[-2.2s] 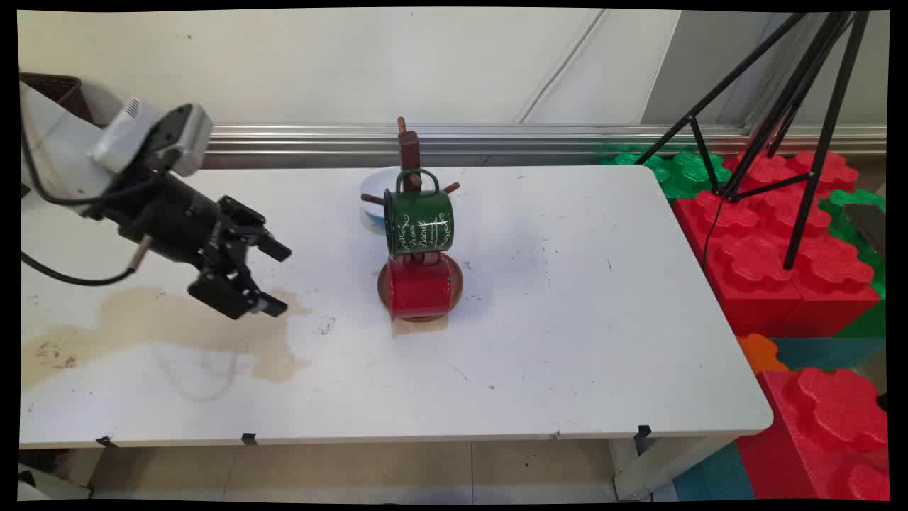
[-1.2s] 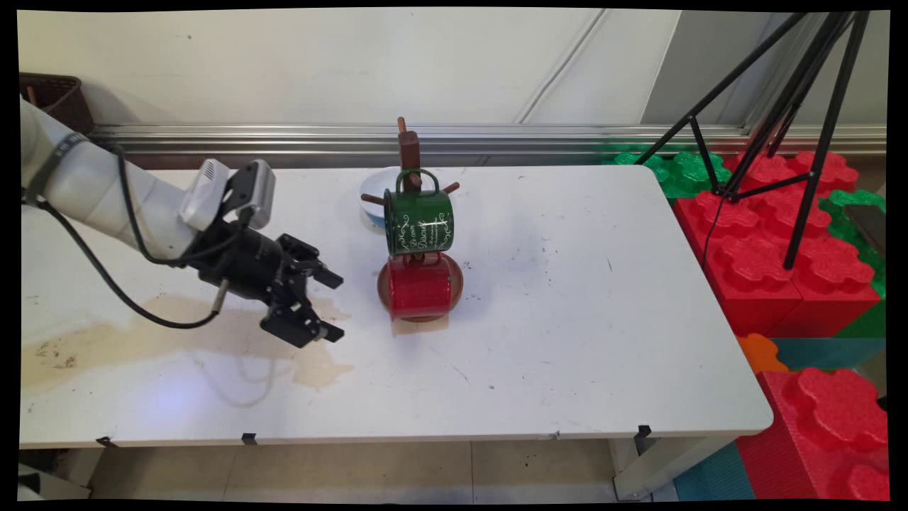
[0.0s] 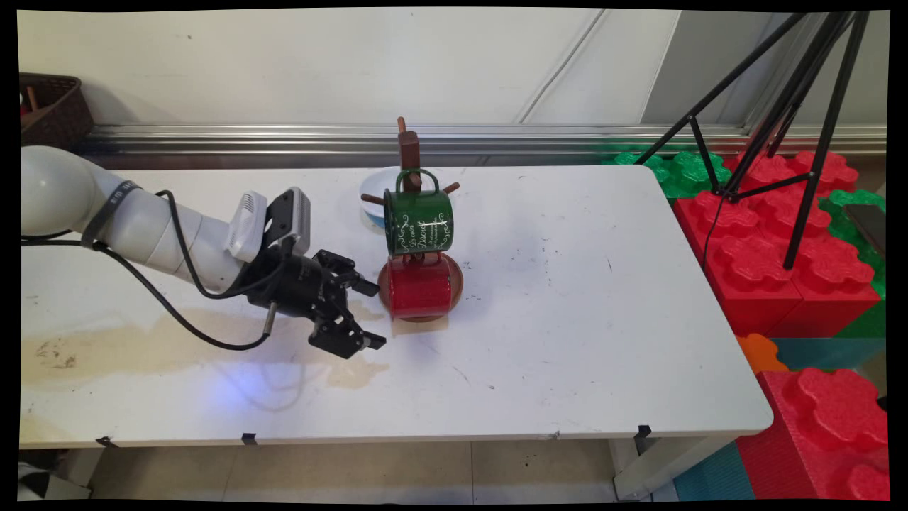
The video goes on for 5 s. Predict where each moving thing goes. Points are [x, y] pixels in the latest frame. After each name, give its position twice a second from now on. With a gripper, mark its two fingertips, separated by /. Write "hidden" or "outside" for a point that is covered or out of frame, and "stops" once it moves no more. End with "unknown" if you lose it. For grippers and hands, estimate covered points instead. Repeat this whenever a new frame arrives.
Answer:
gripper: [377, 291]/[384, 342] [385, 291]/[394, 340] [393, 286]/[405, 336] [397, 288]/[409, 334] [398, 289]/[411, 333] [398, 290]/[412, 332] [399, 291]/[413, 331] [403, 301]/[412, 322] [407, 310]/[411, 316] [406, 313]/[409, 320] [405, 319]/[408, 326]

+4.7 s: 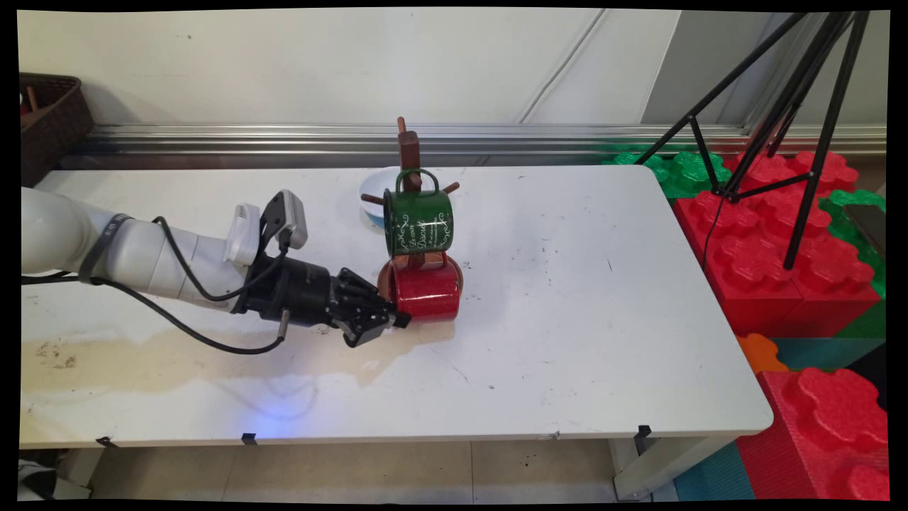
red mug: [427, 291] [426, 297] [423, 303] [413, 310] [403, 317] [387, 319] [360, 319] [332, 307] [297, 288] [265, 261] [260, 260]
gripper: [406, 314]/[409, 321] [404, 322]/[407, 329] [401, 330]/[404, 337] [390, 337]/[392, 344] [379, 343]/[380, 351] [360, 345]/[362, 352] [333, 342]/[332, 349] [303, 327]/[300, 336] [267, 305]/[264, 312] [235, 276]/[232, 283] [232, 269]/[229, 276]

